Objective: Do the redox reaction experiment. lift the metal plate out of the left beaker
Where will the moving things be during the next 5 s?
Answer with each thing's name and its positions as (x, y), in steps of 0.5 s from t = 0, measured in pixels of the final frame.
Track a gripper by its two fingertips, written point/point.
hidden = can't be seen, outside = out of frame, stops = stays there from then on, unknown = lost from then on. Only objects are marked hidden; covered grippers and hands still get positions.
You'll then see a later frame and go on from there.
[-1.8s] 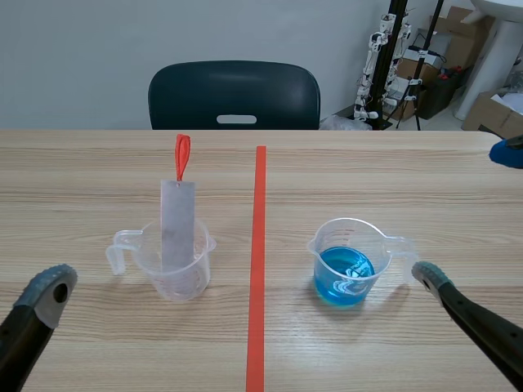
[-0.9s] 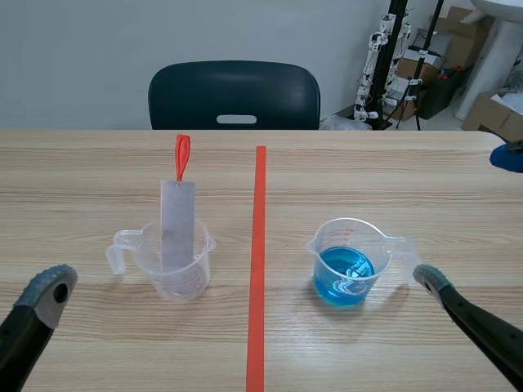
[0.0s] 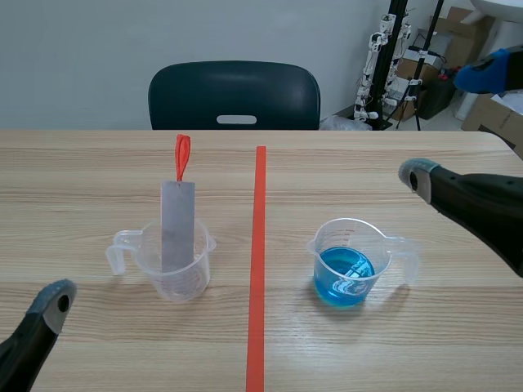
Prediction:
robot's left gripper: outside/(53, 280) (30, 335)/(91, 366) outside/(55, 338) (26, 351)/(88, 384) (29, 339)/(89, 367) stops
robot's right gripper: (421, 166)/(474, 83) (439, 135)/(484, 68) (440, 150)/(485, 87) (466, 114)/outside (430, 146)/(484, 94) (363, 170)/(412, 116) (349, 168)/(395, 107) (320, 194)/(367, 132) (310, 186)/(357, 140) (259, 177)/(304, 137) (211, 182)/(259, 150)

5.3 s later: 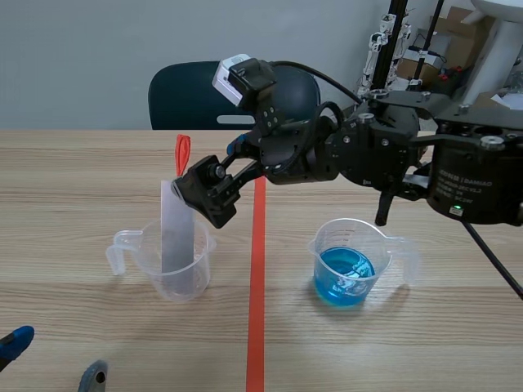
robot's right gripper: (185, 183)/(235, 152) (185, 210)/(233, 180) (162, 198)/(213, 167) (160, 203)/(210, 172) (174, 203)/(208, 181) (182, 197)/(199, 186) (185, 194)/(189, 191) (182, 193)/(184, 191) (183, 191)/(185, 190) (189, 197)/(190, 196) (188, 206)/(188, 205)

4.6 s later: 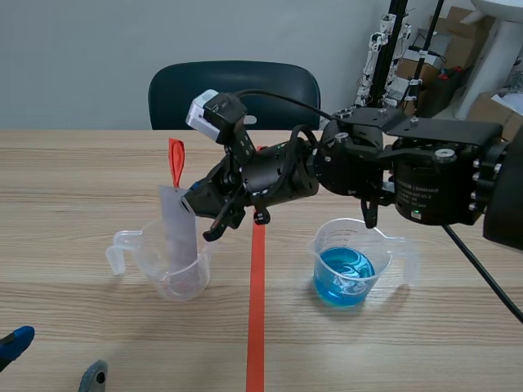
metal plate with red loop: (180, 232) (177, 229) (170, 225) (164, 207) (157, 161) (142, 140) (126, 127) (129, 127) (132, 127) (134, 111) (136, 108)
robot's right gripper: (189, 199)/(189, 198) (190, 205)/(191, 204) (176, 195)/(177, 195) (172, 181)/(173, 181) (167, 126)/(168, 126) (170, 79)/(170, 79) (132, 79)/(132, 78) (134, 80)/(135, 80) (134, 80)/(135, 79) (137, 56)/(138, 56) (140, 60)/(140, 59)

